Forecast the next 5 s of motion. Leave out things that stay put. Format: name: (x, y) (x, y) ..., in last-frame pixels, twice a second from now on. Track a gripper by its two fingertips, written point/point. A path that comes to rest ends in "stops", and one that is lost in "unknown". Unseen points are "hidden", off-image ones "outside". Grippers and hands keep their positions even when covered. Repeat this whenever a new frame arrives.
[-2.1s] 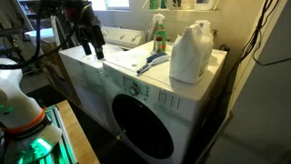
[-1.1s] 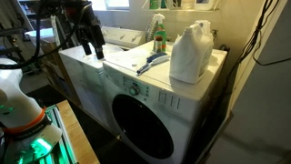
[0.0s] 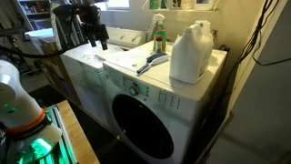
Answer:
gripper: (106, 50)/(95, 47) (118, 51)/(110, 48) (127, 55)/(119, 52) (129, 55)/(120, 53) (128, 56)/(120, 53) (130, 60)/(122, 56) (133, 63)/(125, 59) (135, 64)/(129, 60) (136, 64)/(132, 61) stops

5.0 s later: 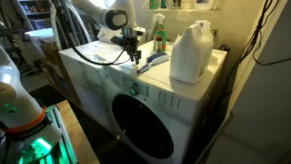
small white bottle cap: (134, 64) (134, 64) (135, 64) (142, 48) (149, 33) (155, 27) (161, 24) (173, 24) (183, 26) (189, 26) (189, 27)
gripper: (138, 64)/(133, 62) (138, 65)/(133, 63) (137, 65)/(134, 63) (139, 52)/(136, 51) (151, 34)/(149, 32) (155, 29)/(154, 27) (162, 23)/(161, 21) (174, 25)/(173, 24) (184, 26)/(183, 24) (190, 26)/(190, 24) (190, 28)/(190, 26)

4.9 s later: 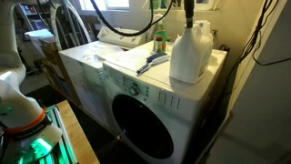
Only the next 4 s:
gripper: (190, 28)/(190, 26) (191, 28)/(191, 26) (191, 28)/(191, 27) (191, 28)/(191, 27) (190, 29)/(191, 26) (187, 21)/(185, 18) (168, 2)/(160, 2) (151, 4)/(141, 4) unknown

